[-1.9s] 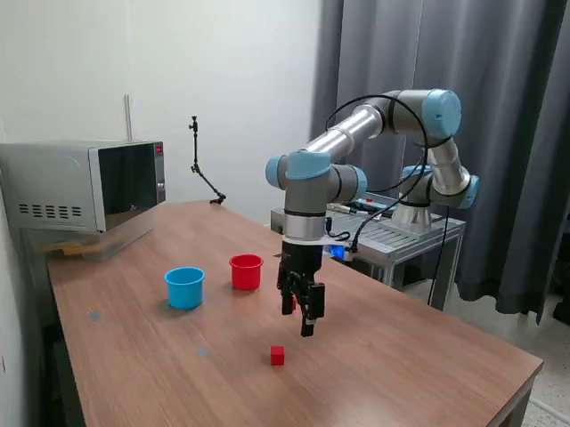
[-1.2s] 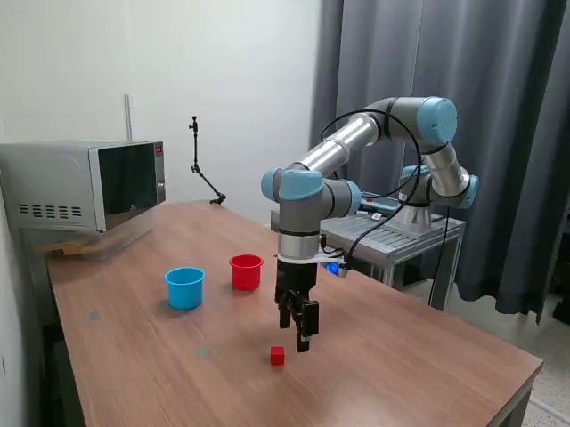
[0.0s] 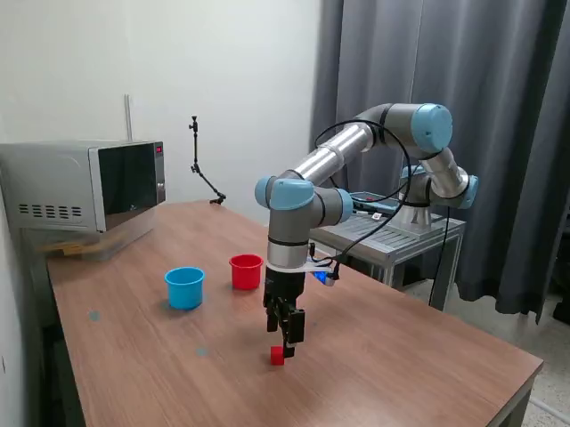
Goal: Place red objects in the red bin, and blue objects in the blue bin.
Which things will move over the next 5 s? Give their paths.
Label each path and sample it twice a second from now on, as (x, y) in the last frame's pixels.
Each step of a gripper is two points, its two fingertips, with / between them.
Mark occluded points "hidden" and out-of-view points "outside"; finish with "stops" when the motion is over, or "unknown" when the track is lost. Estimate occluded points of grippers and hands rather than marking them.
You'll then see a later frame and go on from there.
red cube: (277, 356) (277, 356) (277, 356) (277, 356) (277, 356) (275, 343) (271, 322) (268, 295) (270, 259) (271, 241) (258, 231)
black two-finger gripper: (289, 356)/(272, 330) (286, 359)/(270, 333) (287, 361)/(270, 335) (286, 363)/(272, 342) (285, 364)/(274, 349) (281, 352)/(273, 340) (276, 330)/(269, 321) (271, 302)/(266, 296) (271, 265)/(269, 260) (271, 246)/(270, 242) (257, 237)/(258, 232)

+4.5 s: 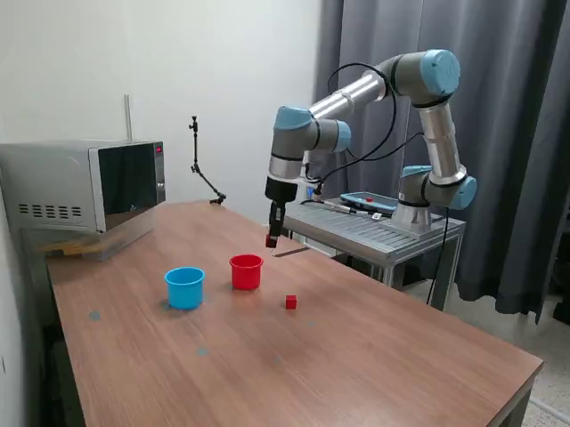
red cube: (271, 241) (258, 231) hidden hidden (254, 249) (250, 250) hidden hidden hidden hidden hidden
black two-finger gripper: (271, 246)/(270, 242) (257, 237)/(258, 232) (250, 238)/(252, 234) (252, 248)/(254, 243) (253, 254)/(255, 250) (250, 254)/(252, 250) (247, 254)/(253, 244) (251, 256)/(257, 242) (274, 268)/(276, 252) (296, 280)/(293, 263) (302, 290)/(298, 271)

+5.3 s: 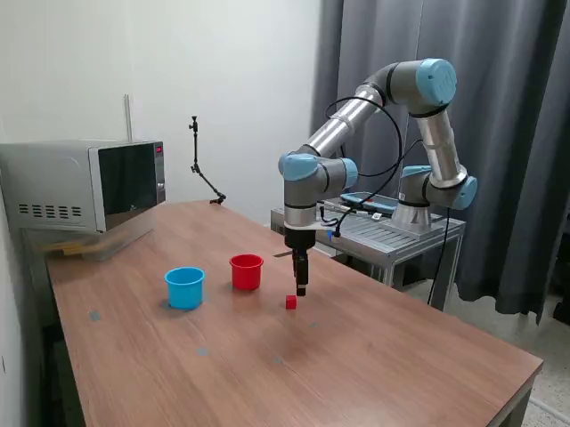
black two-finger gripper: (301, 294)/(297, 276) (301, 301)/(296, 282) (302, 307)/(296, 287) (296, 307)/(291, 287) (294, 306)/(289, 286) (296, 306)/(290, 287) (297, 307)/(292, 287) (299, 307)/(293, 288) stops

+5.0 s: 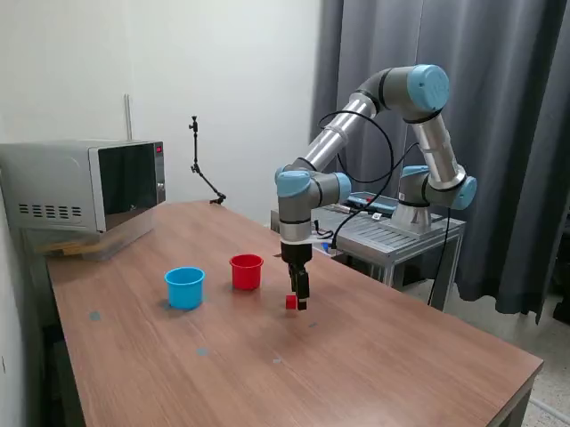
red cube: (290, 302) (290, 302) (290, 302) (273, 300) (255, 298) (242, 295) stops
black two-finger gripper: (302, 309)/(295, 290) (302, 309)/(295, 290) (300, 309)/(295, 292) (299, 307)/(297, 300) (298, 305)/(297, 301) (298, 305)/(297, 300) (297, 306)/(291, 292) (286, 304)/(279, 286) (268, 302)/(267, 283) (258, 303)/(265, 283) (257, 303)/(271, 285)

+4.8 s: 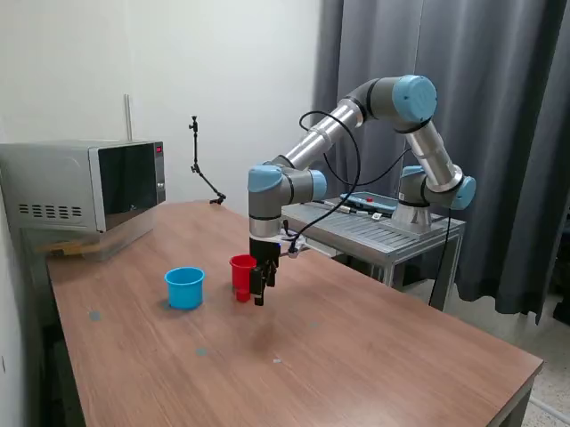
red cube: (242, 295) (242, 295) (242, 295) (242, 295) (242, 295) (242, 295) (244, 295) (247, 293) (247, 293) (243, 287) (244, 261)
black two-finger gripper: (259, 304)/(271, 286) (255, 302)/(272, 283) (250, 301)/(270, 283) (244, 299)/(267, 283) (236, 294)/(261, 280) (236, 295)/(261, 281) (240, 297)/(263, 284) (244, 296)/(258, 289) (245, 295)/(255, 290) (240, 290)/(250, 286) (241, 264)/(251, 259)

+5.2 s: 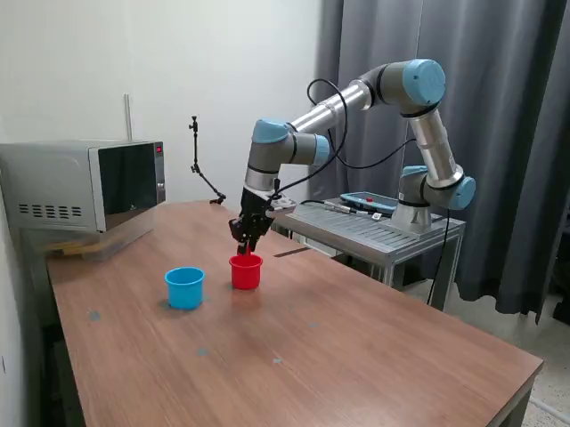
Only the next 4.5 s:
black two-finger gripper: (241, 254)/(251, 249) (251, 254)/(261, 251) (250, 254)/(260, 251) (246, 251)/(259, 247) (238, 247)/(263, 238) (243, 233)/(264, 222) (275, 208)/(281, 199) (327, 191)/(316, 182) (381, 184)/(354, 175) (409, 180)/(374, 172)

